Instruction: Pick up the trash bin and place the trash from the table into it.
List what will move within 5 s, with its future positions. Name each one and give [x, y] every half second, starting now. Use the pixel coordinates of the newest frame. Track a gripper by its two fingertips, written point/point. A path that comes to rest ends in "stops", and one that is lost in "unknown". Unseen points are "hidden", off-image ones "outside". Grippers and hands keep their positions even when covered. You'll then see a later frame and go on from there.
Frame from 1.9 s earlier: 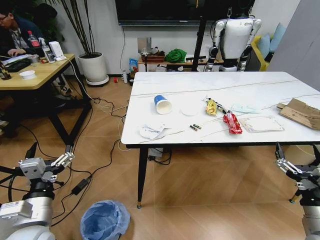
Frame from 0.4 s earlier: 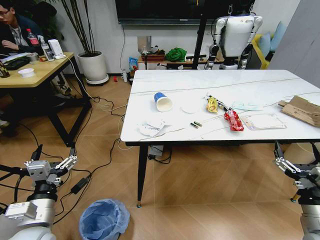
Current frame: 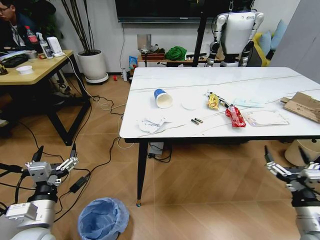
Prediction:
trash bin with blue liner: [103, 220] [102, 220] [102, 218] [101, 217] [99, 216] [98, 215] [97, 214] [96, 213] [94, 212] [93, 210] [92, 209]
crushed red can: [235, 116] [238, 113] [239, 109] [242, 104] [244, 99] [246, 94] [248, 90] [251, 84] [254, 79] [256, 74] [259, 68]
small black and gold battery: [198, 121] [200, 116] [201, 113] [202, 108] [203, 104] [204, 99] [206, 95] [207, 90] [208, 84] [210, 79] [211, 74]
small black and gold battery: [195, 122] [196, 118] [197, 115] [198, 109] [199, 105] [200, 101] [201, 96] [203, 92] [204, 86] [205, 81] [206, 76]
robot's left gripper: [45, 148]/[74, 145] [46, 156]/[74, 153] [47, 158]/[75, 155] [48, 159]/[75, 156] [48, 159]/[75, 156] [47, 160]/[74, 157] [47, 160]/[74, 156] [49, 163]/[76, 160] [50, 165]/[76, 162] [46, 175]/[73, 172] [46, 177]/[73, 174]
robot's right gripper: [298, 146]/[270, 147] [271, 153]/[246, 156] [272, 153]/[247, 156] [271, 154]/[247, 156] [273, 154]/[248, 156] [276, 153]/[251, 155] [277, 151]/[252, 153] [279, 152]/[253, 153] [276, 153]/[250, 154] [271, 158]/[246, 157] [269, 158]/[244, 158]

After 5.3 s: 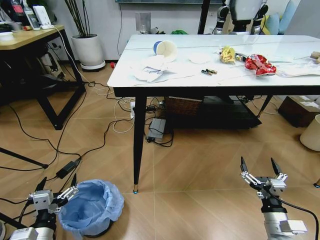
trash bin with blue liner: [91, 209] [90, 208] [90, 208] [90, 208] [90, 208] [90, 207] [94, 206] [112, 201] [135, 198] [145, 197] [148, 197]
robot's left gripper: [48, 179]/[75, 175] [37, 192]/[64, 187] [39, 204]/[64, 198] [47, 208]/[70, 201] [54, 208]/[70, 203] [63, 207]/[66, 206] [66, 208]/[66, 208] [88, 192]/[88, 192] [111, 185]/[111, 185] [117, 179]/[117, 179] [123, 178]/[124, 178]
robot's right gripper: [269, 158]/[243, 158] [264, 155]/[239, 154] [256, 156]/[233, 157] [254, 157]/[230, 158] [255, 157]/[231, 158] [255, 157]/[232, 158] [256, 157]/[232, 158] [265, 162]/[240, 163] [270, 165]/[244, 166] [272, 166]/[246, 169] [271, 167]/[245, 170]

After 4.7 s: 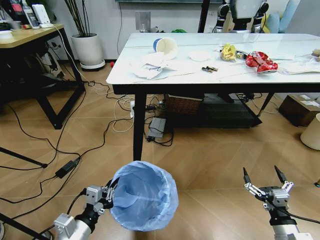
trash bin with blue liner: [143, 196] [151, 198] [156, 200] [157, 202] [155, 202] [153, 202] stops
crushed red can: [262, 61] [262, 61] [260, 64] [257, 71] [254, 77] [251, 82] [249, 88] [246, 93] [244, 98] [242, 103] [240, 107]
small black and gold battery: [213, 68] [213, 68] [211, 71] [210, 77] [208, 83] [207, 88] [205, 94] [204, 98] [203, 103] [202, 107] [201, 111]
small black and gold battery: [207, 69] [207, 69] [206, 72] [205, 78] [203, 84] [202, 90] [201, 95] [200, 100] [199, 104] [198, 109] [197, 113]
robot's left gripper: [118, 179]/[118, 179] [126, 178]/[126, 178] [130, 178]/[130, 178] [130, 179]/[130, 179] [129, 182]/[130, 182] [127, 183]/[127, 184] [122, 182]/[122, 182] stops

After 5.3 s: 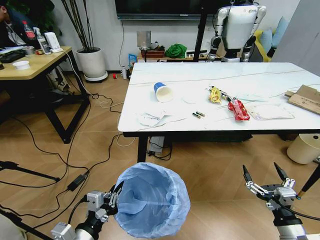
trash bin with blue liner: [152, 200] [151, 200] [151, 200] [151, 200] [150, 199] [147, 197] [146, 195] [144, 196] [138, 192] [128, 189] [126, 194]
crushed red can: [239, 110] [237, 114] [235, 118] [233, 121] [232, 125] [230, 129] [229, 132] stops
small black and gold battery: [201, 114] [199, 118] [198, 121] [198, 125] [197, 128] [196, 132] [195, 135] stops
small black and gold battery: [197, 116] [196, 119] [195, 123] [194, 126] [193, 130] [192, 133] [192, 137] stops
robot's left gripper: [122, 183]/[122, 183] [121, 184]/[121, 184] [121, 183]/[121, 183] [121, 183]/[121, 183] [118, 185]/[119, 185] [118, 181]/[119, 181] [115, 185]/[115, 185] [115, 186]/[115, 186] [108, 181]/[108, 181] [93, 180]/[93, 180] [97, 186]/[97, 186]
robot's right gripper: [272, 163]/[245, 167] [271, 163]/[245, 166] [270, 163]/[244, 166] [270, 163]/[243, 167] [265, 167]/[240, 172] [263, 168]/[237, 171] [265, 165]/[240, 170] [261, 164]/[237, 170] [262, 158]/[237, 164] [245, 138]/[223, 147] [248, 132]/[228, 136]

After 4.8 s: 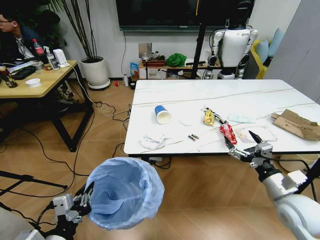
trash bin with blue liner: [125, 194] [127, 196] [126, 196] [126, 196] [126, 196] [138, 197] [169, 203] [184, 198] [190, 198] [193, 201] [188, 204]
crushed red can: [228, 134] [228, 134] [228, 134] [228, 134] [231, 133] [233, 126] [227, 132] [204, 165] [198, 186] [196, 203] [187, 212]
robot's left gripper: [93, 184]/[93, 184] [95, 187]/[95, 187] [93, 188]/[93, 187] [93, 187]/[93, 187] [94, 188]/[94, 187] [106, 188]/[107, 187] [138, 192]/[138, 192] [153, 185]/[153, 185] [162, 183]/[162, 183] [165, 188]/[165, 188] [155, 194]/[155, 194]
robot's right gripper: [247, 132]/[227, 137] [241, 135]/[223, 139] [238, 137]/[222, 141] [238, 138]/[223, 140] [234, 138]/[226, 139] [238, 130]/[229, 133] [231, 136]/[222, 142] [208, 166]/[200, 177] [202, 178]/[196, 190] [204, 185]/[195, 205] [219, 140]/[201, 157]

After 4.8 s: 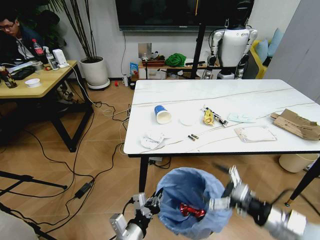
trash bin with blue liner: [194, 203] [178, 205] [165, 206] [163, 205] [161, 203] [161, 203] [162, 202] [163, 202] [168, 202] [184, 200] [185, 193]
crushed red can: [193, 211] [178, 214] [166, 215] [164, 213] [162, 211] [162, 211] [163, 210] [164, 210] [169, 210] [185, 209] [185, 202]
small black and gold battery: [195, 136] [195, 136] [195, 136] [195, 136] [195, 137] [194, 137] [195, 137] [197, 136] [198, 129] [190, 127] [175, 169]
robot's left gripper: [162, 190]/[162, 190] [140, 196]/[140, 196] [134, 196]/[134, 196] [131, 195]/[131, 195] [130, 194]/[130, 194] [130, 194]/[130, 193] [130, 193]/[130, 193] [130, 193]/[130, 193] [135, 193]/[136, 193] [153, 188]/[153, 188] [154, 184]/[154, 184]
robot's right gripper: [210, 165]/[196, 188] [218, 131]/[201, 141] [216, 130]/[200, 137] [210, 129]/[196, 135] [212, 132]/[198, 138] [207, 134]/[193, 140] [201, 137]/[193, 141] [198, 142]/[197, 142] [201, 131]/[201, 131] [185, 132]/[185, 132] [182, 160]/[181, 161]

